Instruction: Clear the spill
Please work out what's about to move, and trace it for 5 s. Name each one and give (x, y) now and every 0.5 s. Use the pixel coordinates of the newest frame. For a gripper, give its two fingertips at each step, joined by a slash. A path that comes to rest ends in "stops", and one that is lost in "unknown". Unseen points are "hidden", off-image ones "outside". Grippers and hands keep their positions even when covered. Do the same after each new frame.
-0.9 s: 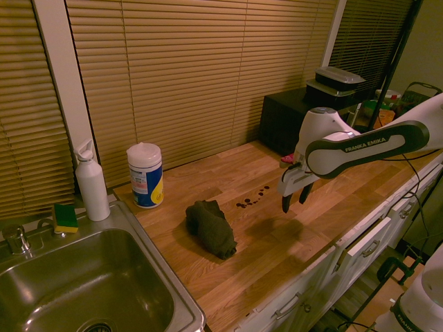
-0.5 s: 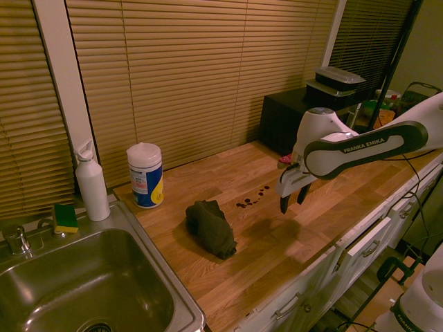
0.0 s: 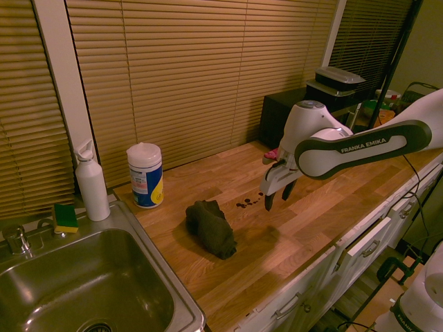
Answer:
dark green cloth: (211, 229) (211, 229) (211, 229) (211, 229) (211, 229) (212, 230) (218, 225) (225, 219) (244, 204) (265, 193) (279, 185)
gripper: (286, 197)/(270, 207) (259, 199)/(242, 210) (231, 208)/(211, 219) (214, 210)/(193, 220) (216, 211)/(195, 222) (217, 217)/(203, 224) (217, 216)/(211, 219) (226, 208)/(223, 210) (245, 196)/(242, 197) (266, 187)/(263, 188) (287, 179)/(284, 180)

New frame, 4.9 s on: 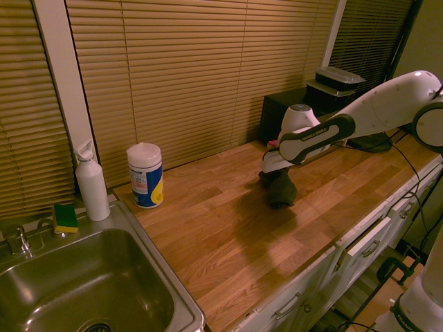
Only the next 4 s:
dark green cloth: (278, 185) (288, 182) (282, 187) (262, 201) (242, 217) (220, 232) (210, 239) stops
gripper: (284, 180)/(281, 181) (293, 178)/(290, 178) (281, 183)/(278, 184) (257, 197)/(254, 198) (237, 213)/(234, 215) (214, 226)/(210, 228) (204, 230)/(200, 233) (202, 229)/(193, 235) (207, 213)/(189, 223)

